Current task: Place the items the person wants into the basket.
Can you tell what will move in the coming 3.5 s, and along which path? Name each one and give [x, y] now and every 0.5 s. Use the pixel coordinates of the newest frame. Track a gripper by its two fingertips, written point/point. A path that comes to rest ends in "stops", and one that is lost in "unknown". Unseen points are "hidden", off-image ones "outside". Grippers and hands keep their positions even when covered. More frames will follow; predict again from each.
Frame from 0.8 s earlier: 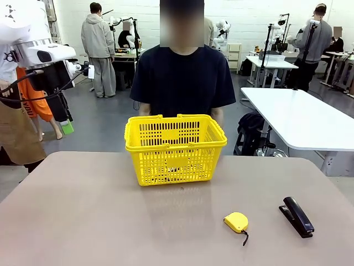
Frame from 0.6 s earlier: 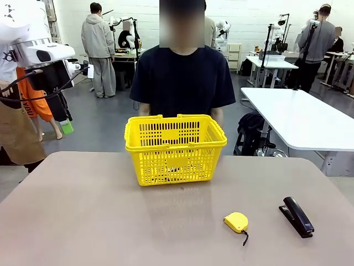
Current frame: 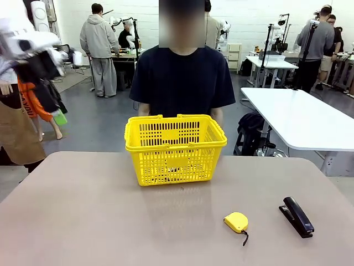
robot's left gripper: [61, 121]/[63, 112] outside outside outside outside outside outside outside

